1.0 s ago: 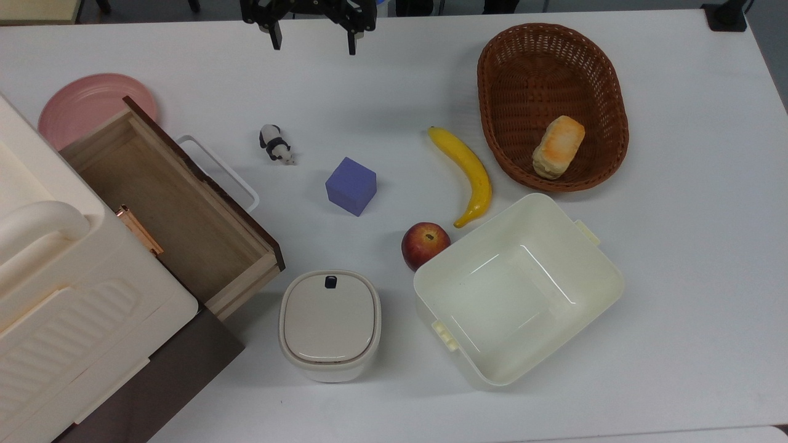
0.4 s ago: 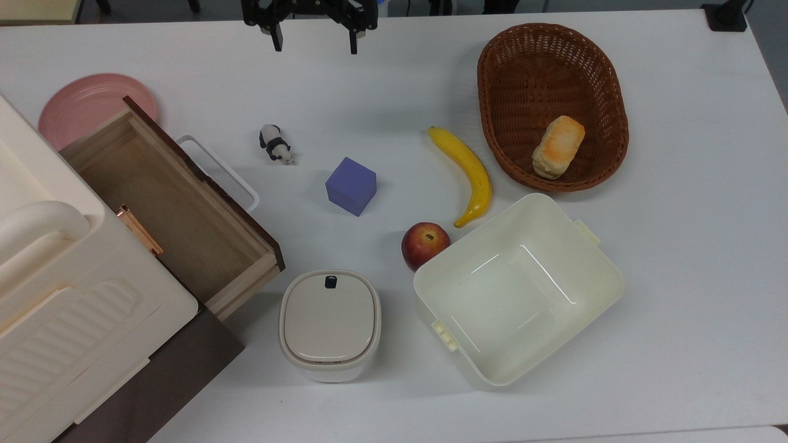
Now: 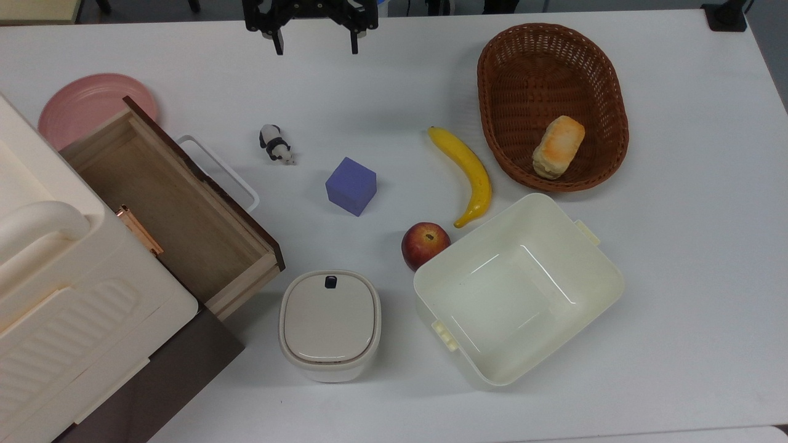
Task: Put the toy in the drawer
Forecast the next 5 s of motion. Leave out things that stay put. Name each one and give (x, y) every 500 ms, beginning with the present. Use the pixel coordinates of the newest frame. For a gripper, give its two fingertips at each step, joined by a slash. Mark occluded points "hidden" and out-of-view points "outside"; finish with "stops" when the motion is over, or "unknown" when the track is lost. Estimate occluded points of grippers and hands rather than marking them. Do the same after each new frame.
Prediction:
gripper: (282, 48)/(350, 47) (282, 41)/(346, 34) (244, 49)/(303, 32) (245, 90)/(300, 73) (251, 125)/(302, 107) (246, 132)/(295, 114) (241, 133)/(291, 117) (246, 139)/(294, 123) (258, 138)/(279, 130) (259, 139)/(279, 132) (260, 145)/(281, 138)

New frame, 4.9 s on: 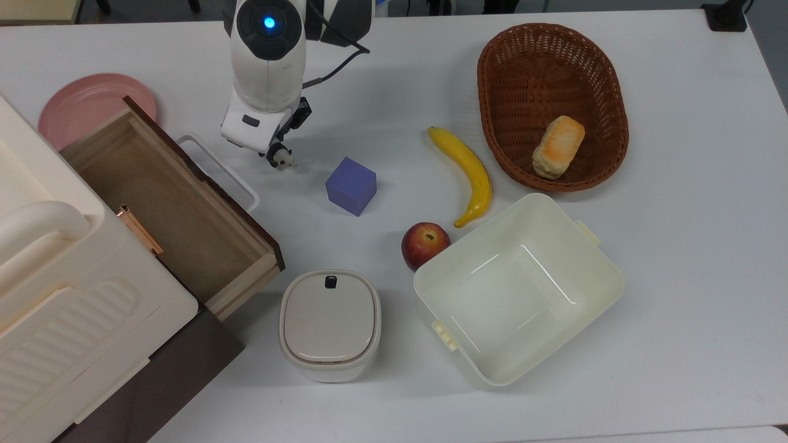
toy panda: (278, 150) (300, 149) (293, 144) (225, 134) (167, 128) (137, 142) (110, 158) (96, 180) (94, 191) stops
gripper: (258, 144)/(279, 137) (281, 144)/(303, 137) (271, 138)/(298, 132) (206, 126)/(235, 124) (154, 118)/(183, 117) (115, 132)/(143, 133) (107, 144)/(140, 145) (110, 146)/(175, 145) (219, 122)/(285, 117) (304, 97)/(370, 98) (265, 40)/(334, 46)

